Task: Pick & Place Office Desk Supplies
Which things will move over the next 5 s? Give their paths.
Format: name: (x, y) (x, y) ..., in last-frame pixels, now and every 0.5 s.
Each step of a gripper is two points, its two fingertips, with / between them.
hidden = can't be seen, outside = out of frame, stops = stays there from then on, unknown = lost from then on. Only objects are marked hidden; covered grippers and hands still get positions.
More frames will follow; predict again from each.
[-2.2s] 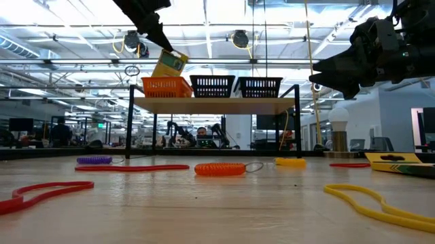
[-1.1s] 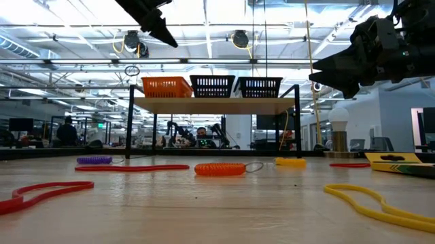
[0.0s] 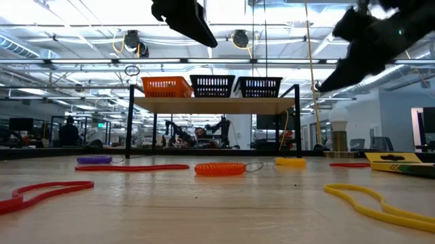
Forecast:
yellow crayon box: (405, 165) (405, 165) (405, 165) (404, 165) (402, 165) (376, 154) (302, 121) (266, 42) (263, 6) stops
robot's left gripper: (217, 45)/(214, 46) (211, 53)/(208, 52) (210, 54)/(207, 54) (209, 55)/(205, 54) (209, 55)/(205, 54) (207, 56)/(204, 57) (210, 47)/(207, 48) (205, 9)/(206, 3) (232, 8)/outside (244, 10)/outside outside
robot's right gripper: (321, 75)/(318, 80) (356, 99)/(350, 103) (373, 118)/(366, 122) (385, 131)/(379, 132) (391, 140)/(386, 144) (373, 139)/(373, 139) (324, 106)/(324, 106) (280, 21)/(280, 21) (278, 6)/(278, 6) stops

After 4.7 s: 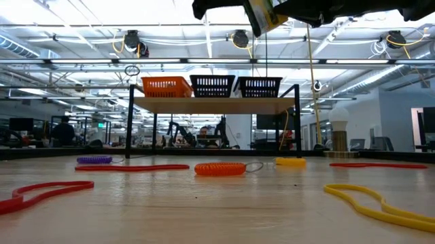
yellow crayon box: (264, 9) (260, 8) (251, 9) (247, 9) (243, 5) (206, 1) (175, 11) (174, 37) (179, 43) (176, 47) (164, 56)
robot's left gripper: (244, 1)/outside outside outside (242, 9)/outside (245, 16)/(245, 15) outside (172, 20)/(172, 20) (172, 46)/(172, 46) (177, 50)/(177, 50) (173, 52)/(173, 52) (158, 65)/(158, 65)
robot's right gripper: (278, 9)/(278, 9) (278, 8)/(278, 8) (274, 7)/(274, 7) (274, 5)/(274, 5) outside outside outside stops

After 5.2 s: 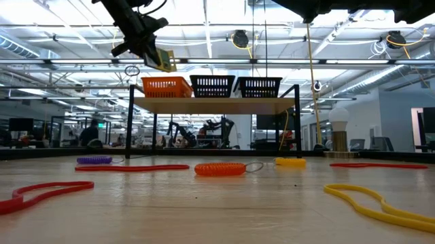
yellow crayon box: (160, 60) (158, 74) (164, 83) hidden hidden hidden hidden hidden hidden hidden hidden
robot's left gripper: (157, 66)/(158, 65) (157, 70)/(163, 67) (169, 65)/(176, 60) (184, 45)/(187, 39) (149, 72)/(145, 65) (140, 100)/(136, 93) (133, 145)/(127, 145) (125, 156)/(119, 158) (125, 157)/(120, 159) (119, 160)/(113, 161) (112, 177)/(111, 177)
robot's right gripper: outside outside outside outside outside/(273, 6) (276, 11)/(274, 20) (279, 23)/(277, 32) stops

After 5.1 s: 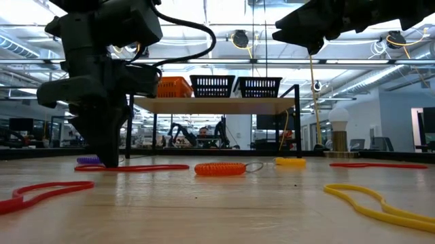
red rubber band: (132, 167) (164, 132) (207, 49) (211, 33) (212, 40) (209, 46) (213, 47) (212, 49) hidden hidden hidden
robot's left gripper: (115, 175)/(115, 175) (179, 83)/(179, 83) (209, 4)/(209, 4) (206, 1)/(206, 1) (211, 13)/(211, 13) (213, 19)/(213, 19) (212, 20)/(212, 20) (211, 21)/(212, 21) (211, 21)/(212, 21) (202, 34)/(203, 33) (151, 58)/(148, 55)

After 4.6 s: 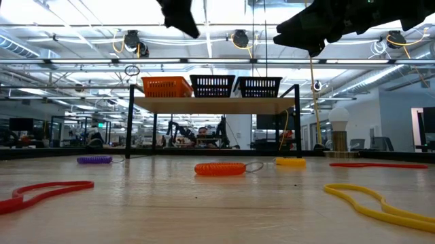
robot's left gripper: (197, 38)/(198, 36) (128, 71)/(123, 68) outside outside outside outside outside outside outside outside (130, 106)/(130, 106)
robot's right gripper: (280, 28)/(278, 37) (280, 28)/(278, 37) (279, 25)/(277, 33) (276, 13)/(274, 20) stops

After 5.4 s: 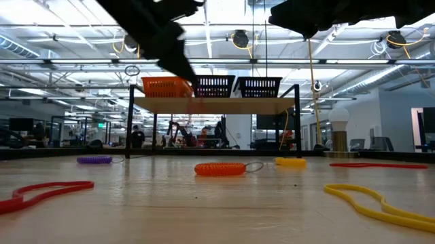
red rubber band: (192, 114) (196, 85) (200, 57) (204, 44) (208, 55) (213, 66) hidden hidden hidden hidden hidden
robot's left gripper: (199, 82)/(199, 82) (224, 49)/(224, 49) (204, 9)/(204, 9) (204, 17)/(204, 17) (207, 25)/(207, 25) (213, 45)/(213, 45) (213, 45)/(217, 44) (218, 25)/(212, 13) outside (51, 160)/outside (41, 186)/outside
robot's right gripper: (274, 11)/(273, 18) (274, 12)/(273, 19) (274, 12)/(273, 19) (274, 12)/(273, 18) (274, 12)/(273, 18) (274, 14)/(272, 20) (274, 15)/(272, 21) (276, 24)/(274, 30) (287, 22)/(283, 33) (282, 3)/(277, 14) (271, 5)/(270, 11)

